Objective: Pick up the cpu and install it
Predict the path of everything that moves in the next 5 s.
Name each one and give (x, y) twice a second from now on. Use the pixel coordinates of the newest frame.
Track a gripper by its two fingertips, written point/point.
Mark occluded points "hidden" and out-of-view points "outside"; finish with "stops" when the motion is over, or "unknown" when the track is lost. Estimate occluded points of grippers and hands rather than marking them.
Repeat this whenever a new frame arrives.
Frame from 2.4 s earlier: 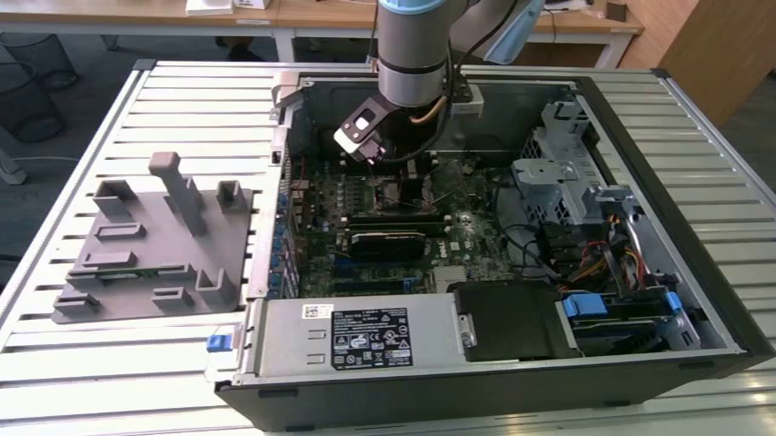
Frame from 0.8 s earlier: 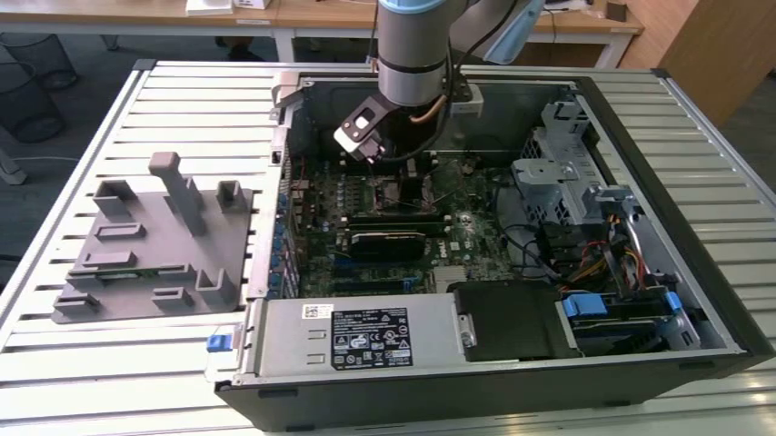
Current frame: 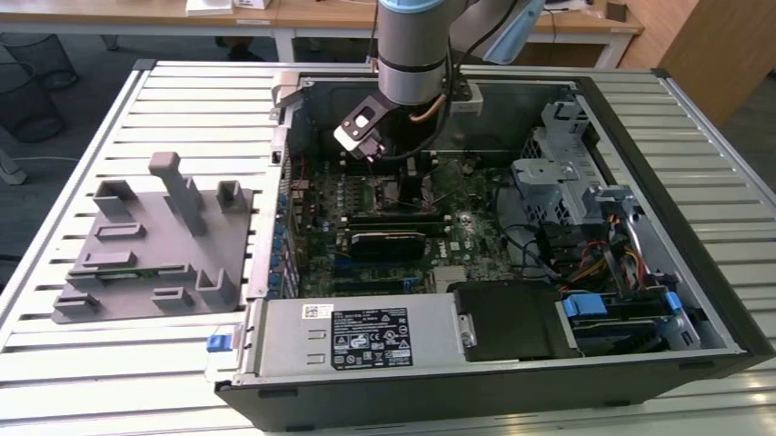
gripper: (405, 212)/(401, 188) (405, 211)/(401, 188) (405, 210)/(401, 187) (405, 208)/(401, 185) (405, 205)/(402, 188) (404, 199)/(403, 192) (404, 194)/(404, 194) (404, 193)/(404, 193) stops

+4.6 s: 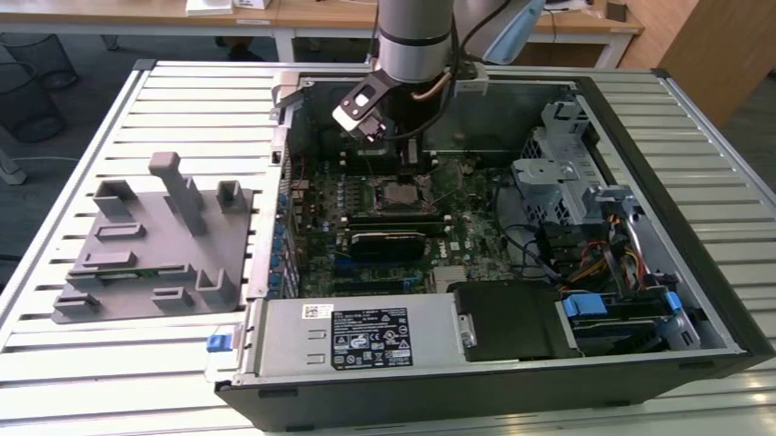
gripper: (404, 189)/(404, 189) (404, 187)/(404, 187) (405, 185)/(405, 185) (405, 179)/(405, 179) (407, 170)/(406, 170) (407, 164)/(407, 163) (408, 166)/(408, 165) (415, 167)/(415, 166) (429, 166)/(429, 166) stops

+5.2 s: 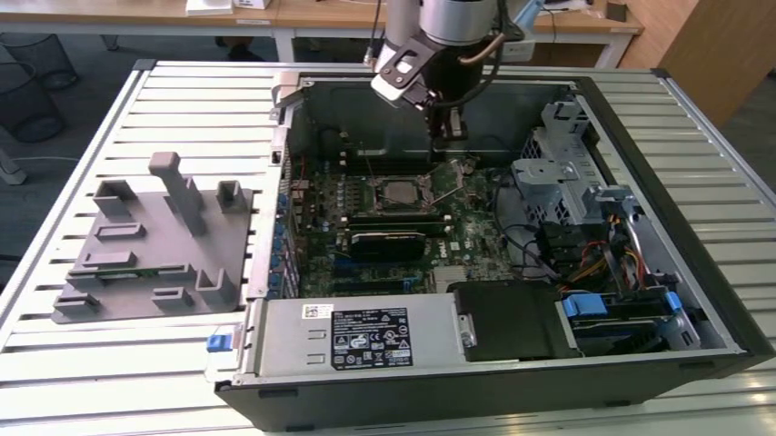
gripper: (436, 167)/(436, 167) (442, 168)/(442, 167) (448, 168)/(447, 168) (451, 169)/(451, 169) (455, 170)/(455, 170) (459, 171)/(459, 171) (463, 171)/(463, 171) (467, 171)/(467, 171) (470, 172)/(470, 171) stops

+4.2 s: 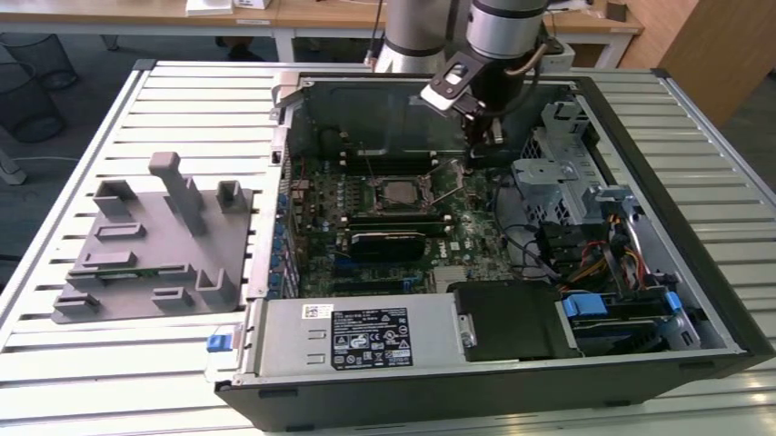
metal CPU socket cover: (446, 182) (446, 181) (445, 180) (444, 180) (444, 179) (442, 178) (440, 177) (437, 175) stops
gripper: (472, 172)/(471, 172) (473, 174)/(473, 174) (472, 177)/(472, 176) (470, 178)/(470, 177) (464, 178)/(464, 178) (461, 179)/(460, 179) (457, 179)/(457, 179) (452, 180)/(452, 180) (448, 180)/(448, 180) stops

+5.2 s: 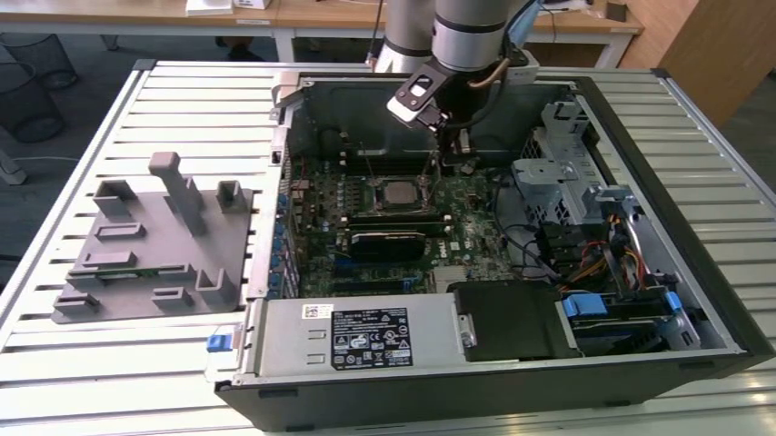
metal CPU socket cover: (432, 173) (430, 173) (428, 172) (426, 172) (420, 175) (410, 184) (401, 190) stops
gripper: (444, 180)/(444, 180) (442, 180)/(442, 180) (440, 181)/(440, 180) (437, 181)/(437, 181) (432, 182)/(432, 181) (425, 183)/(425, 182) (416, 184)/(416, 184) (407, 187)/(407, 187) (400, 189)/(400, 189) (392, 191)/(392, 190) (387, 194)/(387, 194)

